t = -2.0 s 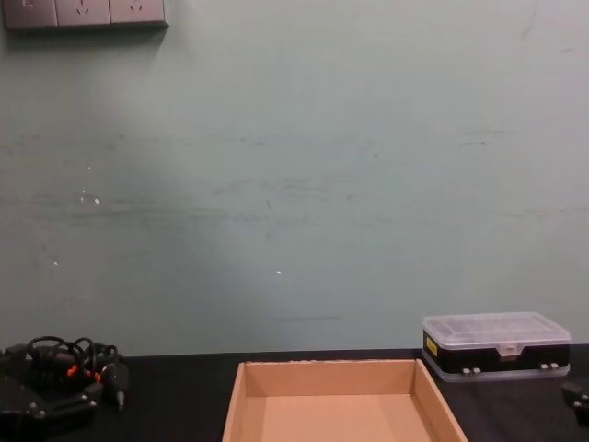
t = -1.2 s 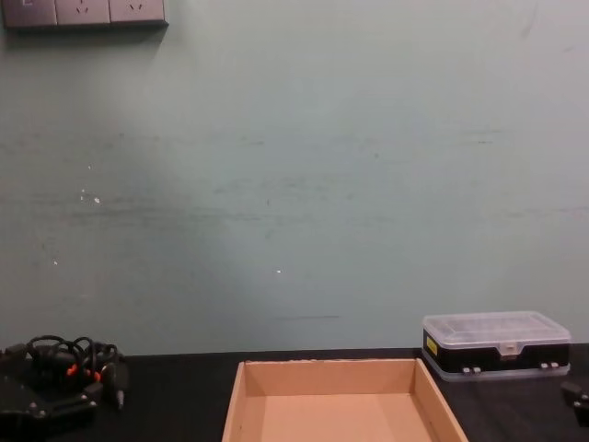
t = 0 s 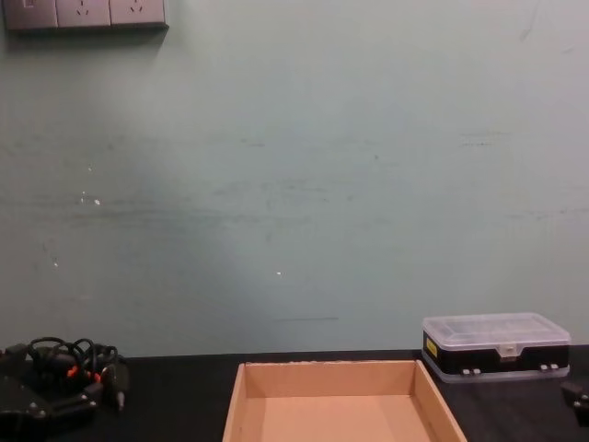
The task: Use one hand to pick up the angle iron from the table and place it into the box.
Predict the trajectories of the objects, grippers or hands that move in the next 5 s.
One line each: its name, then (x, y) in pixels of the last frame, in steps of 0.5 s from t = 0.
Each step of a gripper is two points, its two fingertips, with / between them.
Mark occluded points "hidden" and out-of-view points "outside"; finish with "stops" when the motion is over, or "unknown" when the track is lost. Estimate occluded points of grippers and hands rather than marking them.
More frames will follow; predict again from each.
robot's right gripper: (571, 394)/outside (571, 394)/outside (571, 394)/outside (571, 394)/outside (574, 387)/outside outside outside outside outside outside outside

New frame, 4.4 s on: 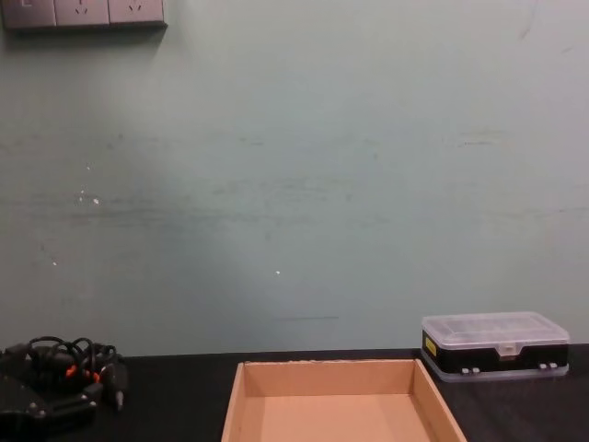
silver angle bracket: hidden hidden hidden (552, 415) (449, 347) (388, 368) (374, 378) (374, 410) (378, 418) stops
robot's right gripper: outside outside outside (568, 405)/(570, 398) (447, 331)/(450, 326) (378, 361)/(381, 357) (364, 373)/(368, 369) (364, 372)/(369, 366) (353, 383)/(373, 358) (373, 366)/(410, 324) (456, 403)/(495, 353)

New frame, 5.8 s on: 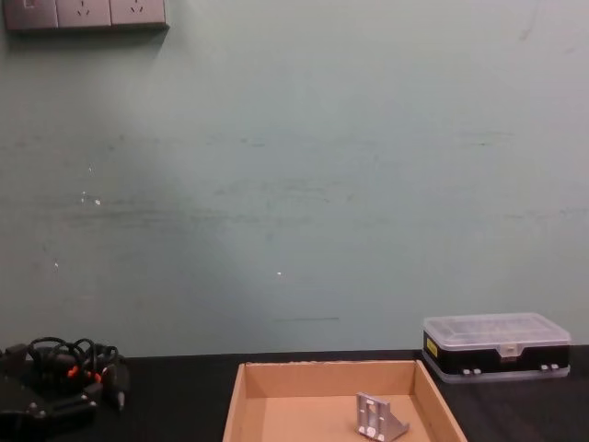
silver angle bracket: hidden hidden hidden hidden hidden hidden (411, 408) (375, 421) (339, 434) hidden hidden
robot's right gripper: outside outside outside outside outside outside (400, 386)/(418, 366) (330, 378)/(350, 359) (321, 433)/(340, 412) outside/(339, 421) outside/(347, 411)

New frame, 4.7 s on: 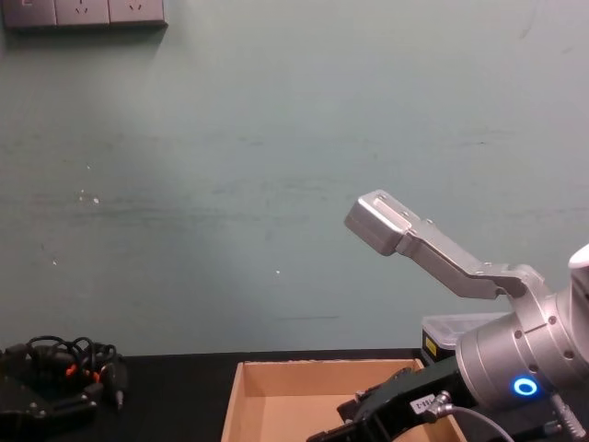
robot's right gripper: outside/(341, 418) outside/(351, 405) (338, 426)/(380, 376) outside/(451, 440) outside outside outside outside outside outside outside

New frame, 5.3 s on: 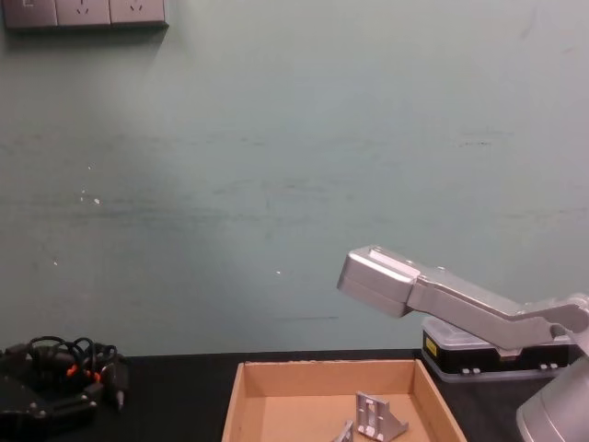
silver angle bracket: hidden hidden hidden (390, 399) (374, 385) (356, 387) (338, 388) (322, 403) (314, 424) stops
robot's right gripper: outside outside outside/(372, 433) (360, 386)/(381, 365) (341, 375)/(361, 355) (317, 377)/(336, 357) (299, 379)/(318, 360) (298, 382)/(318, 363) (288, 391)/(327, 354) (287, 385)/(329, 345) (318, 370)/(364, 328)

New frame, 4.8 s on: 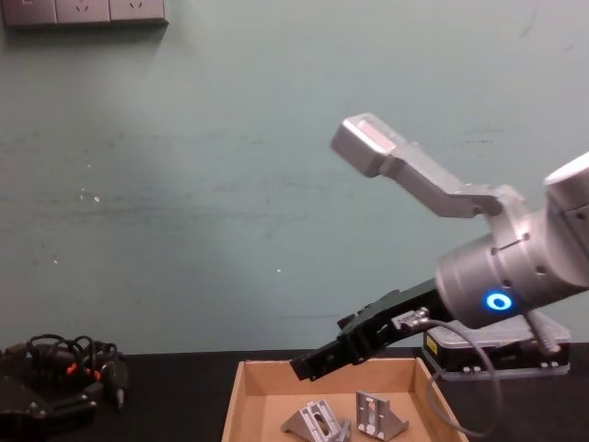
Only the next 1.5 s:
robot's right gripper: (299, 370)/(343, 330) (364, 365)/(413, 321) (419, 379)/(477, 331) (426, 382)/(486, 334)

